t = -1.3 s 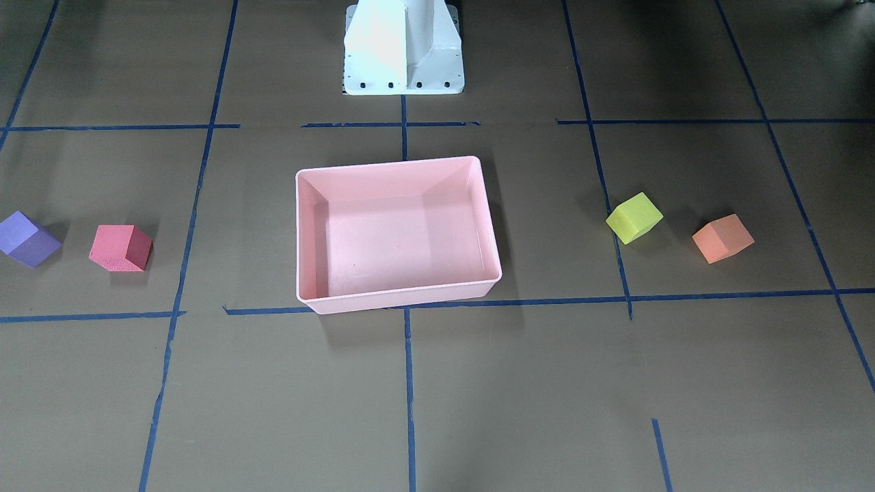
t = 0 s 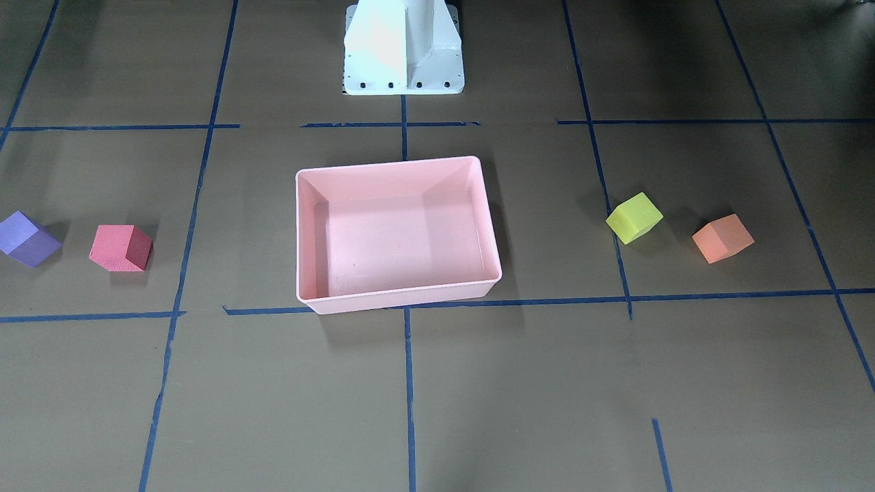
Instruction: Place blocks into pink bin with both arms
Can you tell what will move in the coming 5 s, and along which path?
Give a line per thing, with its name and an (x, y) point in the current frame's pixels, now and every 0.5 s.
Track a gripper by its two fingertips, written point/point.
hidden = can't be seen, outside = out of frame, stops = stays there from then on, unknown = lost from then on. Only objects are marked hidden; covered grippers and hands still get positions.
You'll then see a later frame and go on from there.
purple block: (27, 239) (27, 239) (27, 239) (27, 239) (27, 238) (27, 238) (47, 236) (67, 233) (153, 220) (280, 201) (334, 204)
robot's left gripper: outside outside outside outside outside outside outside/(825, 181) (776, 199)/(733, 200) (682, 198)/(645, 207) (653, 199)/(617, 211) (655, 202)/(619, 215)
robot's right gripper: outside outside outside (22, 233)/outside (35, 237)/outside (37, 239)/outside (38, 244)/(10, 232) (66, 238)/(38, 233) (154, 214)/(127, 211) (290, 196)/(263, 193) (360, 202)/(333, 197)

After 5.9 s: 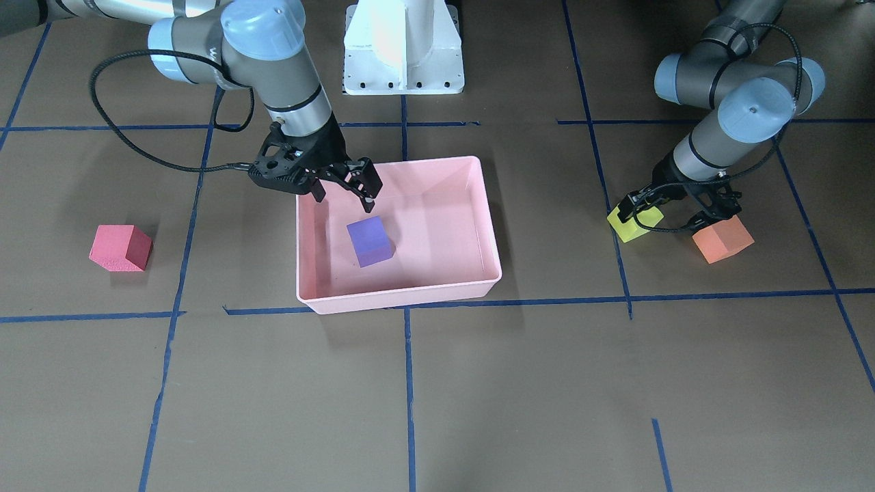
red-pink block: (120, 249) (120, 249) (120, 249) (120, 249) (120, 249) (120, 249) (121, 249) (123, 249) (140, 246) (198, 238) (257, 229)
yellow block: (634, 216) (562, 205) (490, 195) (462, 195) (457, 201) (453, 207) stops
robot's left gripper: (645, 211)/(620, 220) (605, 199)/(583, 204) (506, 181)/(482, 184) (456, 186)/(430, 190) (462, 183)/(420, 188) (462, 184)/(420, 189) (461, 183)/(419, 187) (460, 181)/(417, 184) (494, 175)/(447, 167) (585, 176)/(538, 165) (681, 212)/(629, 202)
robot's right gripper: (370, 210)/(325, 200) (288, 219)/(242, 204) (197, 237)/(145, 225) (150, 234)/(95, 225) (131, 229)/(73, 226) (130, 227)/(72, 230) (141, 232)/(86, 235) (143, 239)/(90, 242) (146, 244)/(105, 246) (160, 249)/(126, 252) (258, 229)/(225, 229)

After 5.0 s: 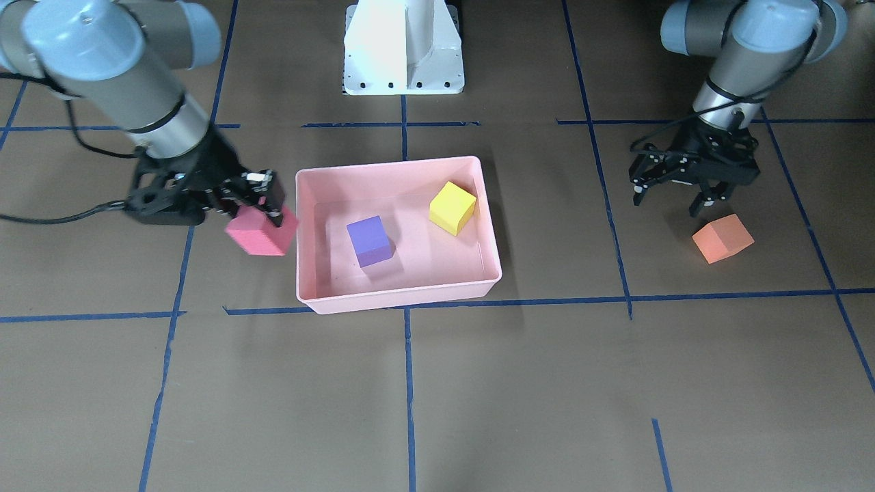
red-pink block: (261, 228) (286, 226) (311, 223) (336, 220) stops
orange block: (722, 238) (722, 238) (722, 238) (722, 238) (720, 239) (718, 240) (627, 221) (482, 190) (437, 225) (423, 240) (425, 239)
robot's left gripper: (686, 215)/(634, 204) (730, 232)/(679, 224) (769, 247)/(719, 247) (765, 239)/(722, 248) (750, 232)/(708, 243) (730, 234)/(700, 241) (679, 233)/(652, 234) (491, 188)/(465, 182) (438, 184)/(402, 176) (492, 218)/(444, 206) (617, 243)/(569, 233)
robot's right gripper: (268, 226)/(235, 226) (354, 196)/(323, 194) (358, 193)/(310, 189) (341, 191)/(292, 188) (322, 196)/(272, 192) (312, 199)/(262, 194) (270, 208)/(220, 202) (223, 217)/(170, 210) (212, 219)/(160, 211) (201, 220)/(149, 212) (145, 228)/(89, 222)

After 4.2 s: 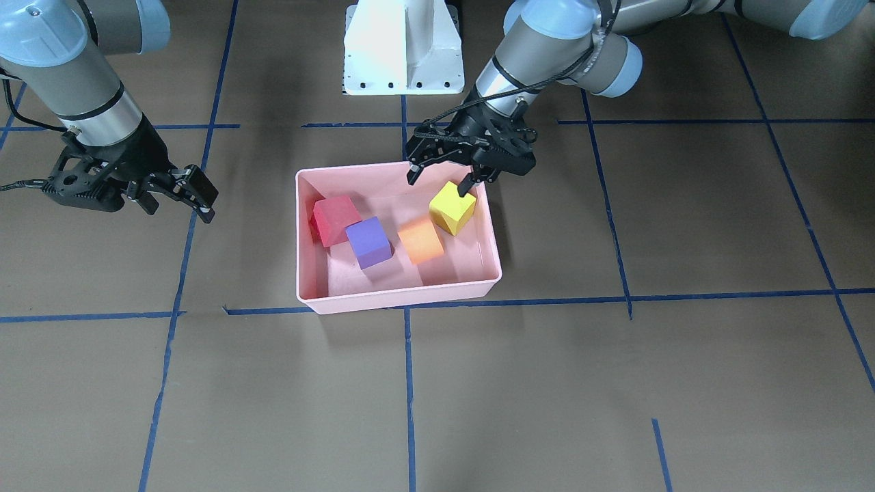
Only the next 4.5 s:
robot's left gripper: (452, 194)/(408, 183) (531, 230)/(483, 219) (694, 250)/(643, 238) outside/(827, 221) outside outside outside outside outside outside
robot's right gripper: (210, 219)/(158, 211) (190, 222)/(137, 215) (97, 231)/(37, 227) outside outside outside outside outside outside outside

